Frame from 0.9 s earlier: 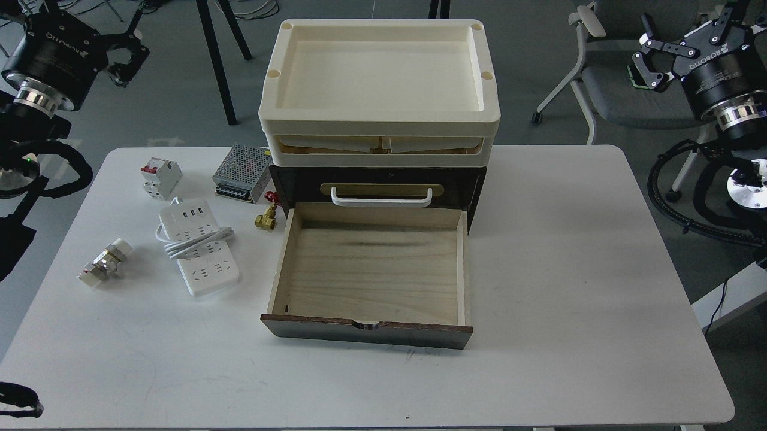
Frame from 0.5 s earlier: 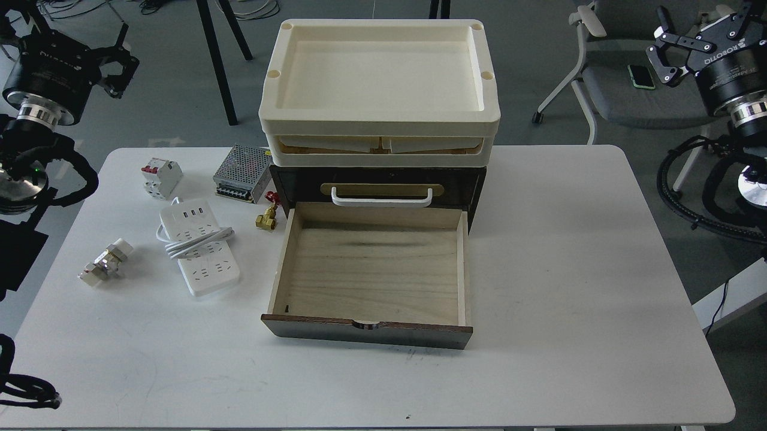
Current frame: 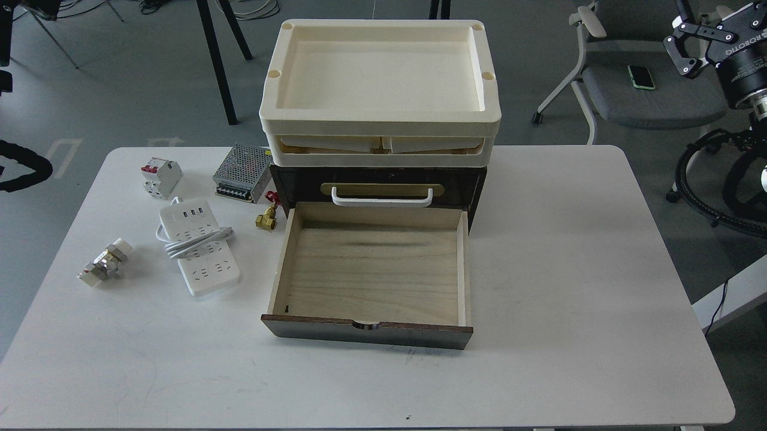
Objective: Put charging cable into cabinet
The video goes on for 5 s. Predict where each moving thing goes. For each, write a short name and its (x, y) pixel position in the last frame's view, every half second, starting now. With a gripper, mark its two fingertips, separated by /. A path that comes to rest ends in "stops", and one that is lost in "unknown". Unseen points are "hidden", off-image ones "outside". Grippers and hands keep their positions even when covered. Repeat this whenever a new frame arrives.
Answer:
white power strip with coiled cable: (198, 247) (198, 247) (198, 247) (198, 247) (200, 247) (200, 248) (203, 241) (230, 249) (307, 266) (334, 269) (362, 288)
robot's left gripper: outside (146, 30)/(131, 43) (236, 240)/(201, 218) (252, 230)/(219, 211) (234, 243)/(203, 225) (223, 247)/(207, 237) (213, 228)/(213, 228) (160, 192)/(160, 192) (312, 227)/(312, 227) (315, 244)/(315, 244) (344, 243)/(327, 250)
robot's right gripper: outside outside/(693, 5) outside/(689, 29) outside/(684, 40) (755, 8)/(681, 54) (753, 22)/(680, 65) (755, 29)/(683, 71) outside/(695, 77) outside/(704, 85) outside/(705, 90) outside/(707, 95)

